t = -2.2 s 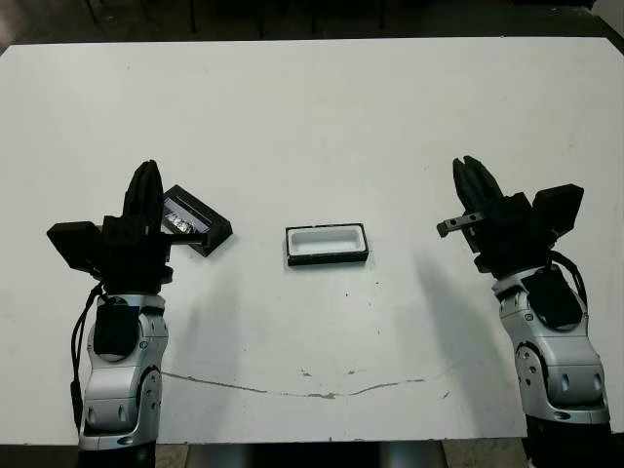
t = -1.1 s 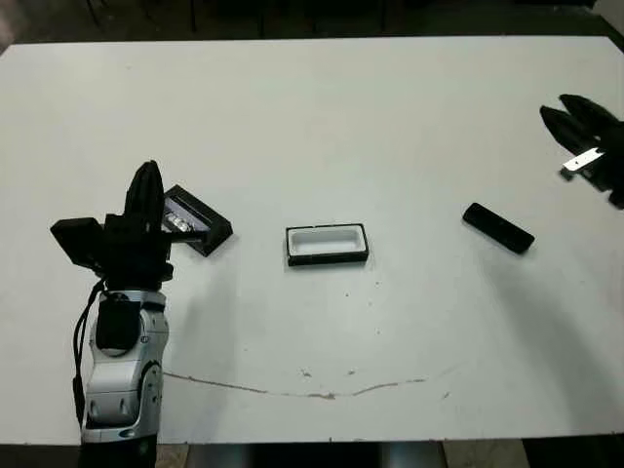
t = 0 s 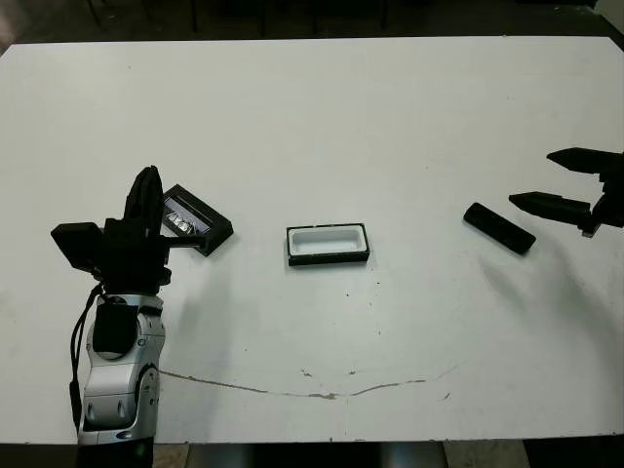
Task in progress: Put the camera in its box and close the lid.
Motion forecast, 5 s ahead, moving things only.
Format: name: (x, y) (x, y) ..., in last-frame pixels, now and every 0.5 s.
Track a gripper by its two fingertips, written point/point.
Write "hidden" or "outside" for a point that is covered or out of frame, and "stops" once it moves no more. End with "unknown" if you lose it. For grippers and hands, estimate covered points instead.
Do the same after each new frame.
small black camera: (498, 228) (498, 228) (498, 228) (498, 228) (498, 228) (498, 228) (494, 206) (487, 169) (380, 144) (336, 199) (331, 216)
right gripper: (508, 198)/(546, 156) (497, 212)/(532, 172) (488, 233)/(522, 198) (483, 251)/(514, 218) (481, 250)/(515, 219) (486, 247)/(511, 220) (486, 222)/(502, 200) (480, 180)/(493, 164) (382, 162)/(384, 135) (343, 212)/(339, 188) (339, 229)/(333, 206)

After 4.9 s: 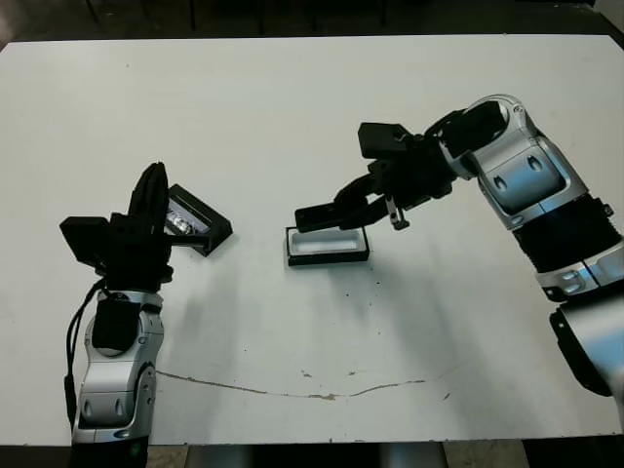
small black camera: (331, 214) (331, 223) (330, 232) (329, 239) stops
right gripper: (339, 227)/(333, 204) (338, 234)/(332, 212) (337, 242)/(331, 221) (335, 247)/(330, 226) (334, 241)/(327, 213) (333, 236)/(324, 200) (336, 222)/(337, 186) (340, 207)/(353, 172) (343, 197)/(364, 168) (343, 213)/(350, 201) (342, 232)/(346, 222)

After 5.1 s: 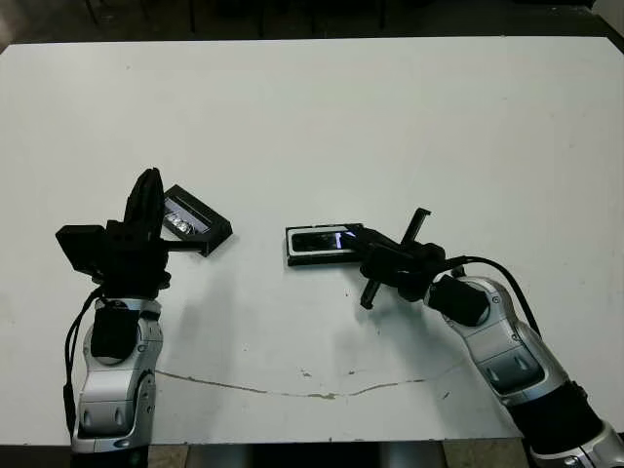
black box lid: (190, 220) (190, 220) (190, 220) (190, 220) (190, 220) (190, 221) (184, 226) (166, 237) (145, 240) (137, 241) (137, 241)
left gripper: (149, 170)/(157, 168) (145, 126)/(155, 126) (170, 100)/(181, 105) (240, 122)/(247, 135) (242, 176)/(247, 183) (233, 199)/(238, 204) (210, 220)/(215, 225) (192, 237)/(197, 242) (171, 258)/(176, 264) (203, 242)/(208, 248) (200, 226)/(220, 233)
right gripper: (341, 236)/(345, 225) (395, 168)/(403, 160) (437, 122)/(447, 116) (450, 123)/(461, 117) (448, 136)/(459, 130) (444, 146)/(454, 140) (442, 148)/(452, 142) (441, 148)/(452, 143) (440, 149)/(451, 143) (438, 149)/(448, 143) (433, 153)/(443, 147)

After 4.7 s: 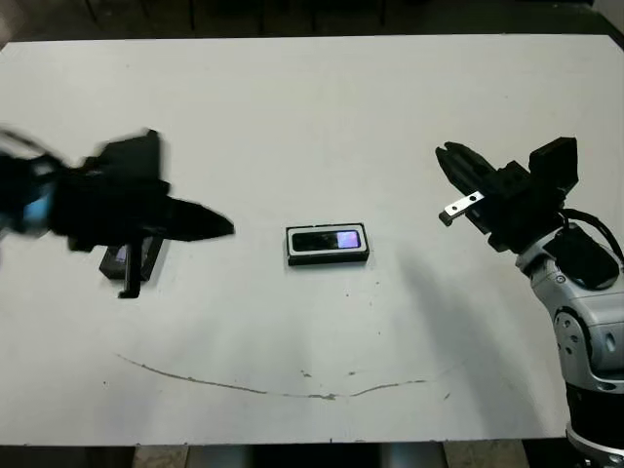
black box lid: (137, 241) (137, 241) (137, 241) (137, 241) (137, 241) (137, 241) (137, 241) (136, 241) (135, 239) (154, 237) (177, 242)
left gripper: (230, 225)/(235, 232) (179, 226)/(211, 233) (128, 227)/(186, 234) (88, 228)/(167, 236) (91, 235)/(165, 241) (95, 242)/(166, 247) (96, 247)/(164, 254) (99, 253)/(164, 258) (96, 249)/(158, 249) (117, 246)/(169, 257) (138, 245)/(182, 270)
right gripper: (436, 148)/(447, 142) (431, 157)/(441, 151) (426, 166)/(435, 159) (422, 173)/(430, 166) (421, 175)/(429, 168) (421, 176)/(429, 170) (423, 176)/(430, 170) (425, 175)/(433, 170) (428, 175)/(437, 170) (431, 175)/(439, 168) (433, 172)/(442, 166)

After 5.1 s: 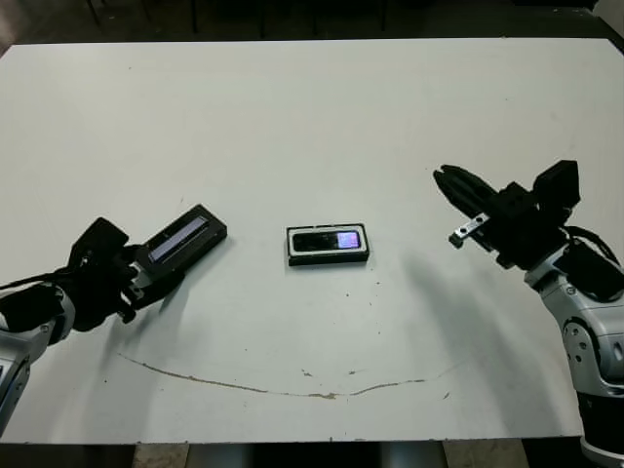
black box lid: (181, 244) (201, 145) (263, 170) (288, 191) (296, 207) (298, 220) (301, 232) (313, 236) (327, 237) (331, 240) (336, 242)
left gripper: (142, 245)/(184, 273) (158, 150)/(203, 188) (224, 161)/(253, 207) (253, 180)/(274, 224) (263, 198)/(282, 238) (267, 210)/(284, 249) (271, 222)/(286, 261) (283, 224)/(298, 264) (296, 223)/(310, 264) (302, 223)/(313, 265) (309, 223)/(317, 266)
right gripper: (434, 172)/(443, 166) (438, 168)/(447, 162) (444, 164)/(454, 159) (449, 165)/(459, 159) (449, 163)/(459, 158) (449, 163)/(459, 157) (449, 162)/(458, 157) (452, 162)/(461, 157) (455, 162)/(464, 157) (455, 160)/(464, 155) (454, 157)/(464, 152)

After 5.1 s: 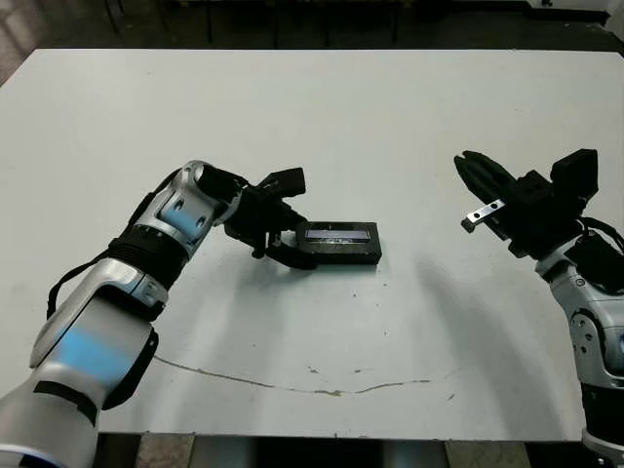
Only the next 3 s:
left gripper: (310, 223)/(318, 266) (260, 227)/(268, 275) (210, 230)/(219, 285) (249, 205)/(264, 241) (310, 172)/(334, 185) (325, 217)/(336, 217) (326, 217)/(336, 218)

